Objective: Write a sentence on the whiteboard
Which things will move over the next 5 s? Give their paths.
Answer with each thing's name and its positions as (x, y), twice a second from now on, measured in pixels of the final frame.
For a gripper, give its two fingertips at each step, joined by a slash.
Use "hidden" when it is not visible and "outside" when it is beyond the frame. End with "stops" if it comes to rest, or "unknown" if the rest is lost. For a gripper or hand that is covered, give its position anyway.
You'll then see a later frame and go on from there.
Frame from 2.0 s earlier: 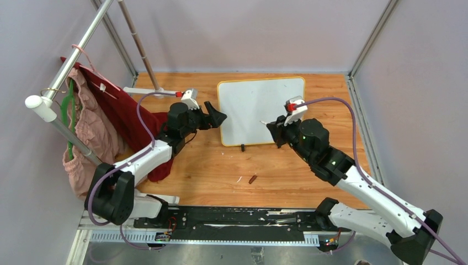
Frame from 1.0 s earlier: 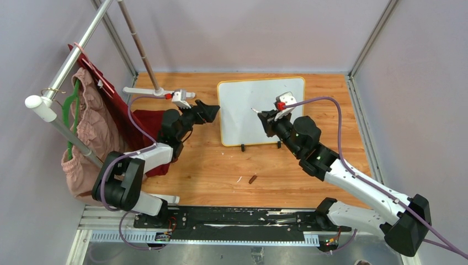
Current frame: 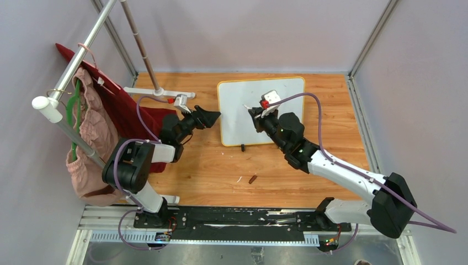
white marker pen: (252, 112) (245, 113) (241, 110) (238, 106) (236, 104) (236, 104) (237, 103) (238, 104) (240, 106) (244, 107) (245, 104)
robot's left gripper: (209, 112)/(219, 112) (214, 110)/(223, 112) (216, 111)/(224, 112) stops
robot's right gripper: (250, 109)/(251, 108) (242, 110)/(244, 109) (237, 106)/(239, 105) (234, 102)/(236, 101) (232, 101)/(234, 100) (233, 100)/(235, 99) (235, 99)/(237, 99) (236, 101)/(237, 101) (239, 105)/(240, 104) (242, 103)/(244, 102) (243, 100)/(244, 100)

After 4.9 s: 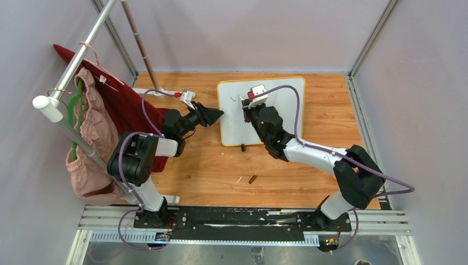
white marker pen: (245, 104) (243, 106) (242, 109) (244, 115) (248, 112) stops
robot's right gripper: (243, 100)/(245, 100) (240, 102)/(242, 101) (241, 106)/(242, 105) (242, 112)/(244, 112) (246, 109)/(248, 108) (246, 105)/(248, 104) (246, 106)/(248, 105) (246, 109)/(248, 108) (249, 109)/(250, 109) (249, 106)/(251, 105) (246, 106)/(248, 105)

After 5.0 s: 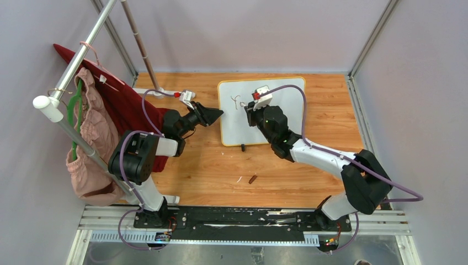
white marker pen: (249, 109) (252, 107) (257, 104) (255, 107) (255, 109) (257, 112) (259, 112) (260, 109) (261, 107) (266, 107) (272, 106)
robot's right gripper: (246, 106)/(248, 105) (250, 103)/(252, 103) (255, 100)/(257, 100) (253, 102)/(255, 102) (253, 104)/(255, 104) (255, 109)/(257, 109) (258, 109)/(260, 109) (259, 105)/(261, 105) (258, 102)/(260, 101) (268, 103)/(269, 102) (271, 102)/(272, 101)

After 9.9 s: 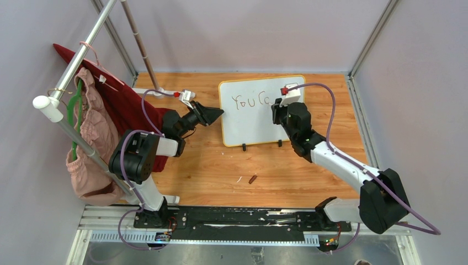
robot's right gripper: (274, 105)/(275, 105) (274, 101)/(276, 100) (274, 101)/(276, 101) (276, 106)/(277, 105) (278, 102)/(280, 102) (278, 101)/(280, 100) (277, 101)/(279, 101) (278, 105)/(279, 105) (277, 101)/(279, 100) (279, 99)/(281, 99) (281, 99)/(283, 99)

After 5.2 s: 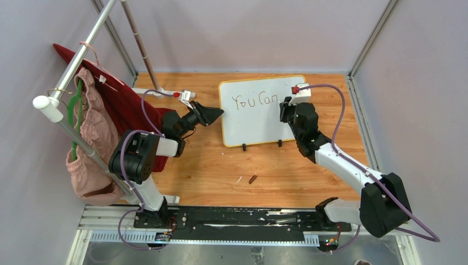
white marker pen: (283, 107) (289, 108) (295, 103) (292, 98) (291, 94) (292, 102) stops
robot's right gripper: (282, 103)/(284, 103) (287, 104)/(289, 103) (294, 99)/(296, 99) (291, 92)/(293, 92) (290, 91)/(292, 91) (291, 99)/(292, 99) stops

